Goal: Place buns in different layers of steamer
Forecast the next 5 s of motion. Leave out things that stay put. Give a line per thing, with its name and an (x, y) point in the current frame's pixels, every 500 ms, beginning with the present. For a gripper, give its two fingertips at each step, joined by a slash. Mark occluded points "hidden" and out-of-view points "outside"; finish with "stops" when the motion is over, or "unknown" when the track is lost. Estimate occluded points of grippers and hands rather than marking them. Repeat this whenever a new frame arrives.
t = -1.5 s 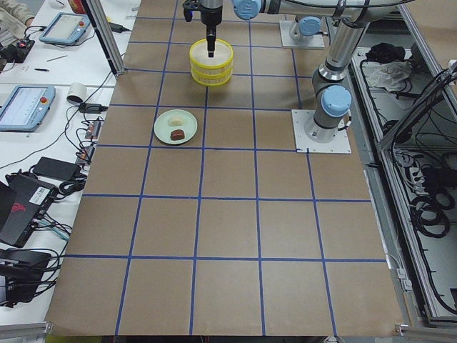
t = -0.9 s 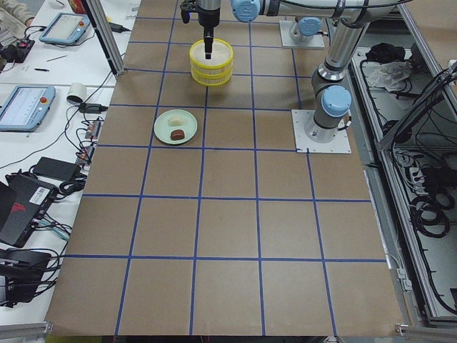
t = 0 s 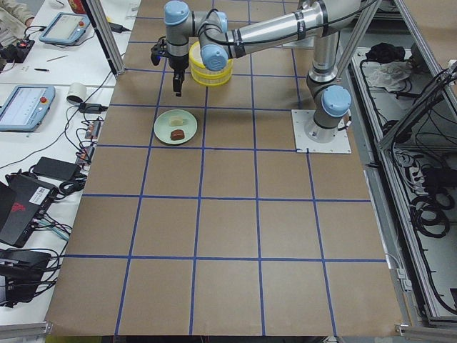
pale cream bun: (176, 121) (176, 121) (176, 121) (176, 121) (177, 118) (177, 115) (178, 110) (181, 103) stops
left gripper: (179, 96)/(179, 91) (177, 107)/(177, 100) (175, 117)/(175, 110) (173, 126)/(174, 118) (174, 122)/(174, 115) (174, 118)/(175, 113) (176, 112)/(177, 108) (179, 105)/(179, 101) stops
right gripper: outside outside outside outside outside outside outside (210, 15)/(210, 11) (206, 29)/(206, 25) (206, 36)/(206, 32) (208, 40)/(208, 37)

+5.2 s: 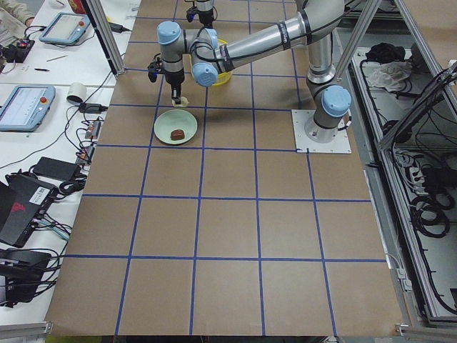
pale cream bun: (180, 102) (186, 89) (191, 77) (196, 68) (201, 69) (206, 70) stops
yellow steamer layer with white liner: (211, 56) hidden hidden hidden hidden hidden (220, 3) stops
left gripper: (178, 104)/(179, 100) (183, 91)/(184, 87) (189, 78)/(190, 74) (194, 69)/(195, 65) (200, 69)/(200, 65) (205, 69)/(204, 65) (207, 67)/(206, 63) (205, 62)/(205, 57) stops

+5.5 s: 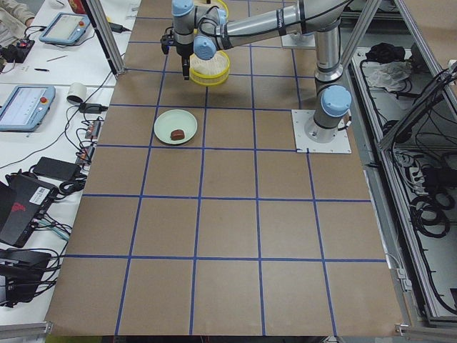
brown bun: (178, 134) (178, 134) (178, 134) (178, 134) (178, 134) (178, 134) (178, 134) (177, 128) (177, 119) (182, 98) (192, 70)
yellow steamer layer with white liner: (208, 14) (208, 28) (207, 42) (207, 52) (207, 52) (207, 54) stops
left gripper: (186, 80)/(186, 75) (184, 95)/(184, 90) (182, 111)/(182, 105) (180, 124)/(180, 118) (176, 130)/(177, 125) (176, 133)/(177, 128) (176, 136)/(177, 130) (176, 130)/(177, 125) (176, 121)/(177, 116) (181, 100)/(182, 95) (191, 71)/(192, 67)

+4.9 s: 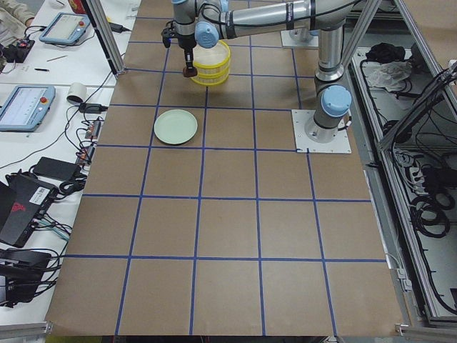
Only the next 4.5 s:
brown bun: (190, 72) (198, 62) (206, 51) (209, 55) (211, 61) stops
left gripper: (189, 74)/(190, 69) (198, 63)/(198, 59) (206, 53)/(206, 48) (208, 52)/(208, 47) (208, 52)/(208, 47) (205, 49)/(205, 44) (200, 57)/(200, 52) (199, 64)/(199, 58) (198, 70)/(198, 65) (197, 76)/(197, 70)

